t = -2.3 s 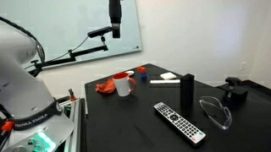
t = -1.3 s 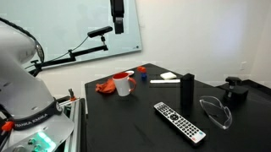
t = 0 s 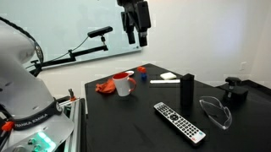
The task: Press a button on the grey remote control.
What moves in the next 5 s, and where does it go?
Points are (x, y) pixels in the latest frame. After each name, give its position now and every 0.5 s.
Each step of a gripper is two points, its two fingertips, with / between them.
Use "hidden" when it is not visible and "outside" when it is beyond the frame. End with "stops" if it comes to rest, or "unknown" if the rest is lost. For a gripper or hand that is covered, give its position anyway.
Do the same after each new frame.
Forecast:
gripper: (144, 46)/(133, 44) (151, 58)/(140, 53) (154, 62)/(143, 56) (153, 63)/(148, 60) (152, 60)/(152, 60) (160, 67)/(160, 67) (162, 76)/(162, 76) (163, 78)/(163, 78) (162, 80)/(162, 80) (164, 93)/(163, 93) (170, 100)/(169, 100)

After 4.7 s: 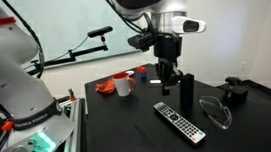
gripper: (166, 95)/(166, 95) (170, 103)/(170, 103) (175, 105)/(175, 105) (180, 107)/(180, 106) (177, 110)/(177, 110) (176, 114)/(175, 114) (175, 115)/(175, 115) (174, 116)/(174, 116) (174, 118)/(174, 118) (175, 119)/(175, 119) (176, 120)/(176, 120)

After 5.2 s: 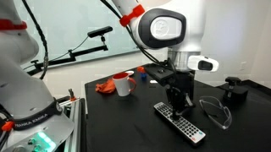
grey remote control: (179, 123) (179, 123) (179, 123) (178, 123) (178, 123) (179, 123) (183, 124) (185, 125) (187, 125) stops
gripper: (176, 120)/(176, 120) (177, 119)/(177, 119) (177, 117)/(177, 117) (177, 117)/(177, 116) (176, 118)/(176, 118) (177, 118)/(177, 118) (181, 119)/(181, 118) (183, 119)/(183, 119) (184, 120)/(183, 119) (185, 119)/(185, 119) (186, 119)/(186, 119)

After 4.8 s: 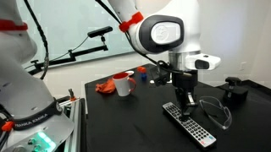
gripper: (185, 119)/(185, 119) (186, 119)/(186, 119) (187, 119)/(187, 119) (187, 119)/(187, 119) (187, 119)/(187, 119) (187, 119)/(187, 119) (183, 122)/(183, 122) (183, 119)/(183, 119) (167, 96)/(167, 96) (150, 71)/(149, 71) (146, 67)/(145, 67)

